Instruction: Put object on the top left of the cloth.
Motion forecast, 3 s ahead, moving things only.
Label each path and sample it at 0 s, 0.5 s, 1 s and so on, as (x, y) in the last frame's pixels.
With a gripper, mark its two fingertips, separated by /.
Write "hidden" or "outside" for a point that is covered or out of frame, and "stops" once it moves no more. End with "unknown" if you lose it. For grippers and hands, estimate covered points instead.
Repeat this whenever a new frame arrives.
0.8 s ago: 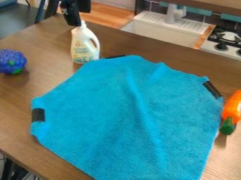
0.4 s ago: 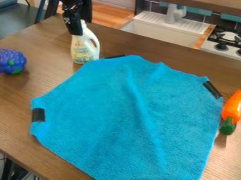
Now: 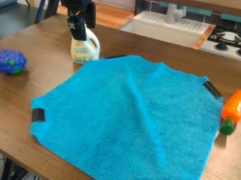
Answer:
white toy detergent bottle: (85, 44) (86, 43) (86, 42) (89, 34) (102, 30) (116, 43) (122, 56)
black robot gripper: (81, 39)/(91, 27) (82, 38)/(91, 28) (83, 37)/(91, 29) (85, 27)/(94, 19) (98, 23)/(108, 14) (112, 37)/(124, 28) (118, 50)/(130, 41)

